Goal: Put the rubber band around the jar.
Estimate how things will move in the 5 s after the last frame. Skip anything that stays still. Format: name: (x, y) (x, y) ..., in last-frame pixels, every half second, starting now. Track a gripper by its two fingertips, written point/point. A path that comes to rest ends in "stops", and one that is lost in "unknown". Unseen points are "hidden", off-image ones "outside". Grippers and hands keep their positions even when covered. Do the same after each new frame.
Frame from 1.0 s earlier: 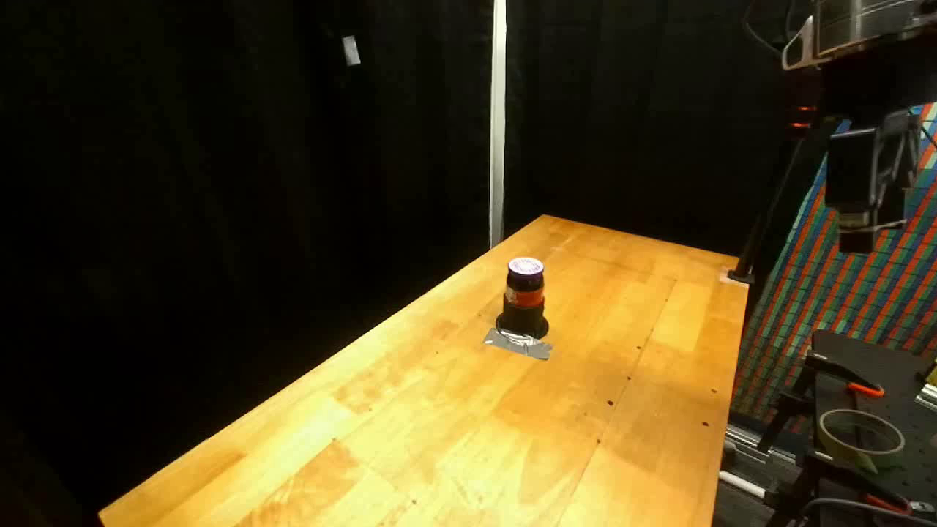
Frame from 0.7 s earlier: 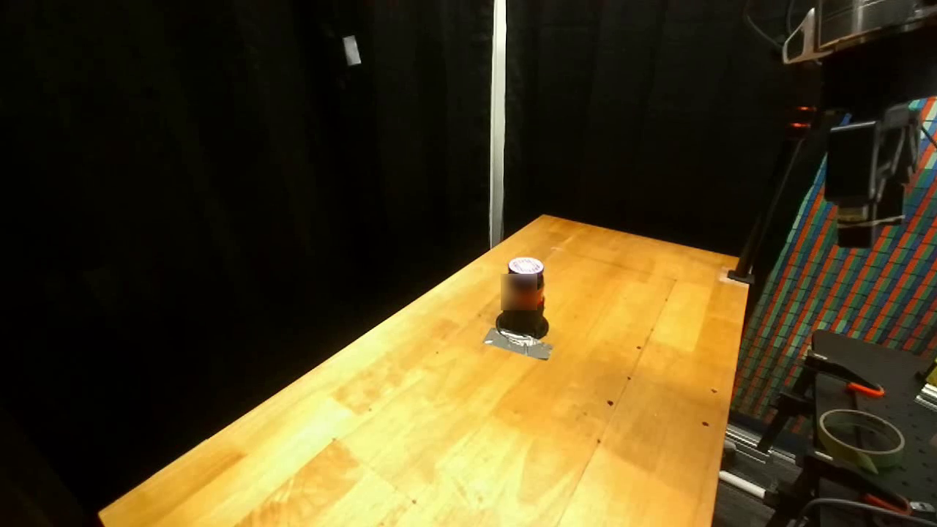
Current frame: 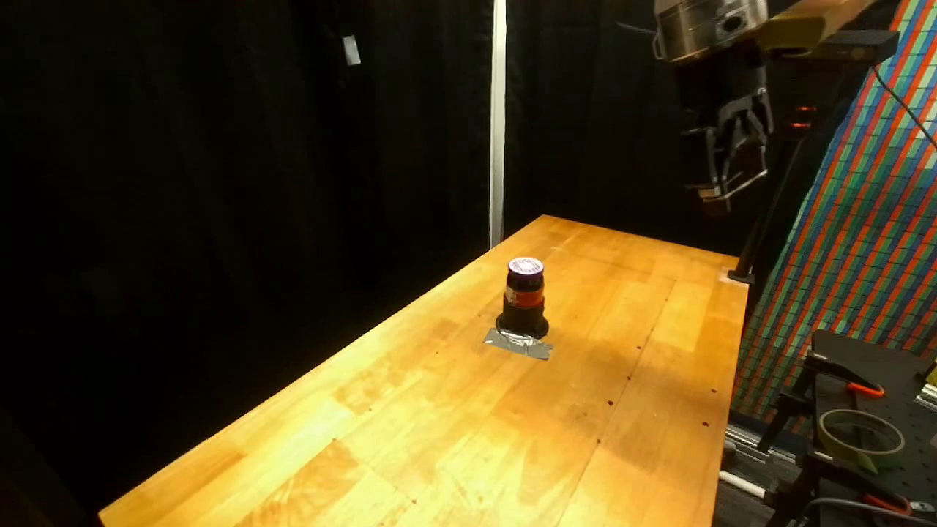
thin tan rubber band: (735, 186) (597, 190) (527, 215) (524, 232) (521, 248) (518, 263) (516, 263) (514, 261) (514, 262) (518, 268) (525, 270)
gripper: (756, 177)/(723, 210) (617, 184)/(581, 209) (546, 211)/(511, 230) (531, 238)/(498, 256) (536, 257)/(503, 275) (539, 263)/(507, 281) (537, 263)/(503, 280) (533, 261)/(498, 277) (535, 261)/(499, 277) (540, 269)/(505, 286) (547, 271)/(511, 286)

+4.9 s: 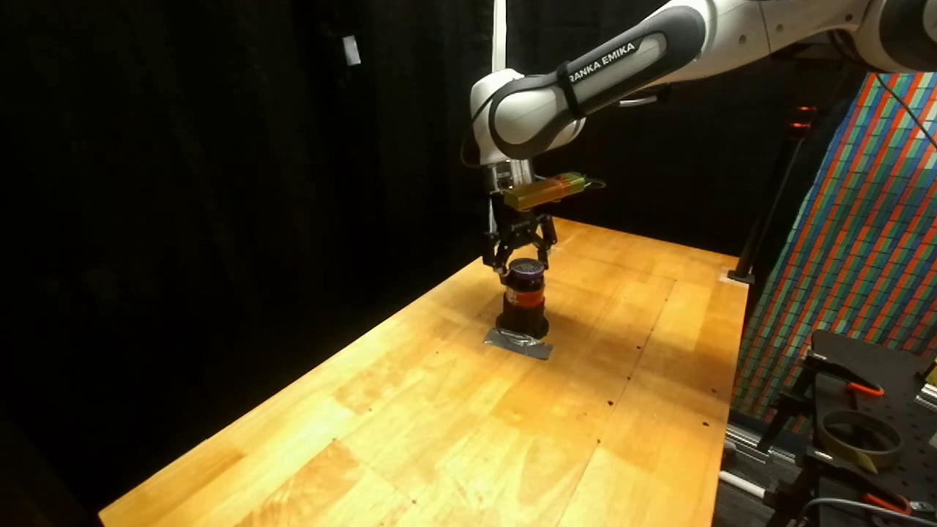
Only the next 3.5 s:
thin tan rubber band: (523, 268) (532, 276) (545, 284) (550, 291) (541, 286) (533, 280) stops
gripper: (544, 268)/(508, 284) (554, 279)/(517, 293) (565, 284)/(527, 295) (569, 294)/(539, 301) (566, 299)/(558, 300) (553, 285)/(550, 286) (546, 272)/(543, 273) (574, 318)/(553, 325)

